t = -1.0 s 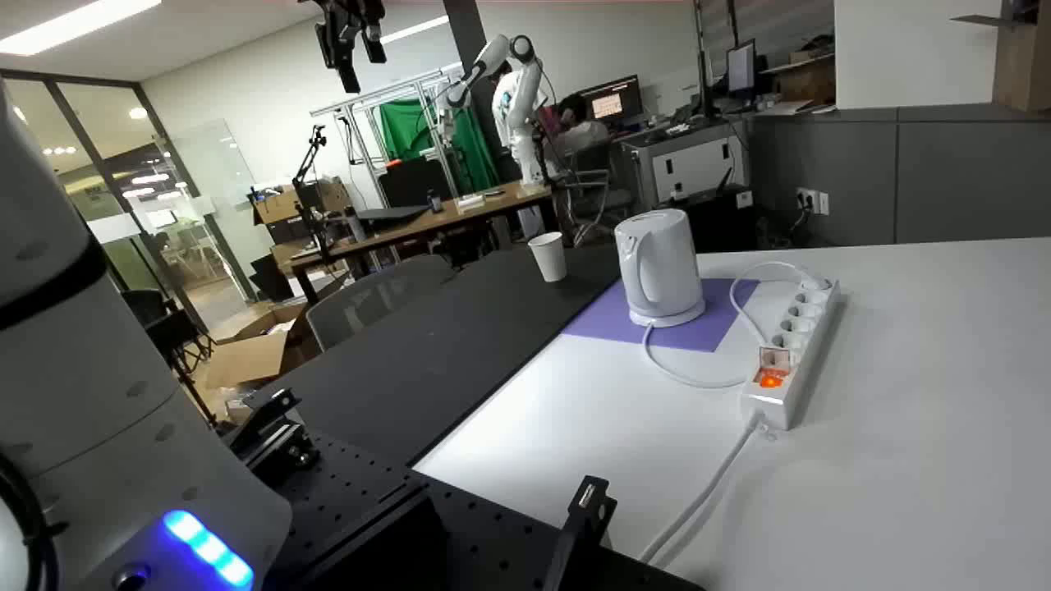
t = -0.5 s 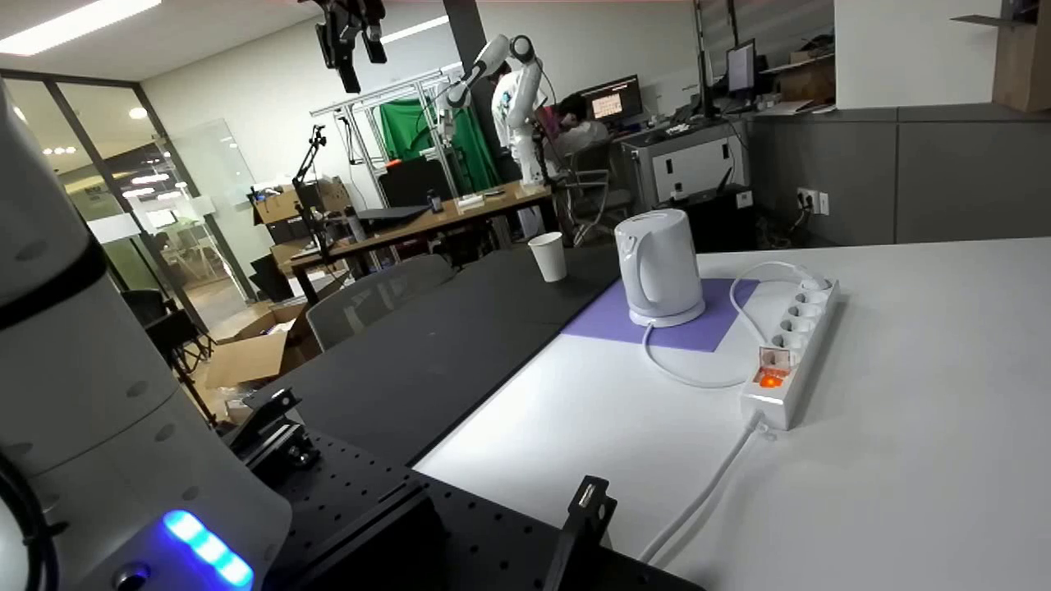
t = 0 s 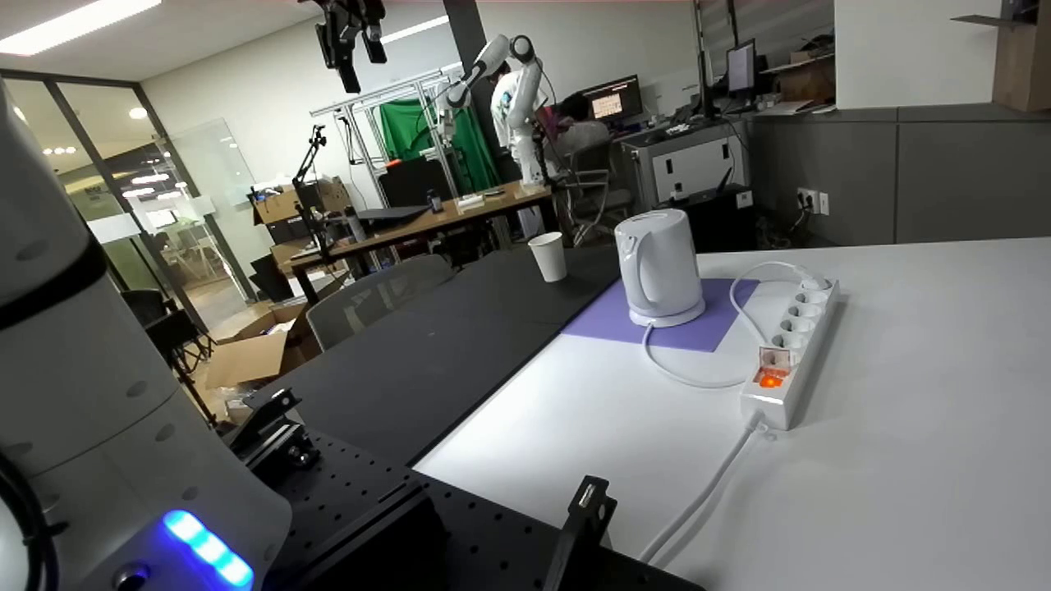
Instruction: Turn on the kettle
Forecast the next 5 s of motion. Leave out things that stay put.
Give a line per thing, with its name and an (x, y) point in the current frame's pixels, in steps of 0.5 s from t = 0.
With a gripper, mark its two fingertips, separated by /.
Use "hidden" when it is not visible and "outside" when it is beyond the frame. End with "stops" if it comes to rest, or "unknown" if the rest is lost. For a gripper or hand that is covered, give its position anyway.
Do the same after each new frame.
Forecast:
gripper: (381, 62)/(356, 89) (381, 62)/(356, 90) (440, 68)/(418, 89) (510, 93)/(501, 99) (557, 146)/(557, 146) (596, 188)/(596, 188) (601, 205)/(601, 205) (601, 204)/(601, 204) (615, 215)/(615, 215) (620, 235)/(620, 235) (625, 241)/(624, 241)

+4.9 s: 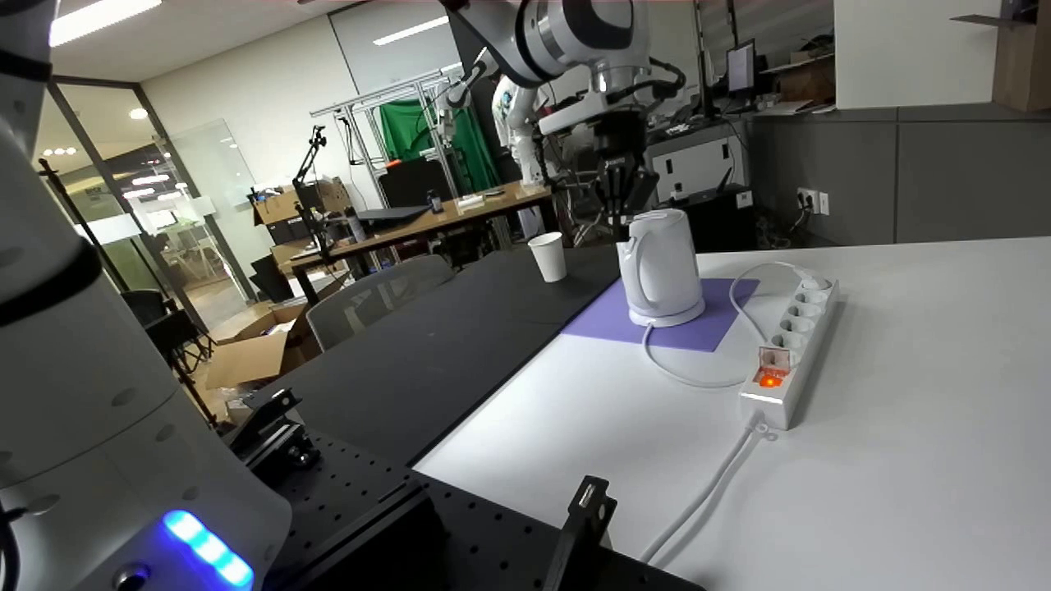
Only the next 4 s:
gripper: (622, 241)/(622, 241) (629, 238)/(629, 238) (626, 240)/(625, 240) (623, 244)/(623, 244) (627, 239)/(627, 238) (626, 235)/(625, 235) (608, 201)/(608, 201) (634, 164)/(615, 168) (643, 152)/(606, 164)

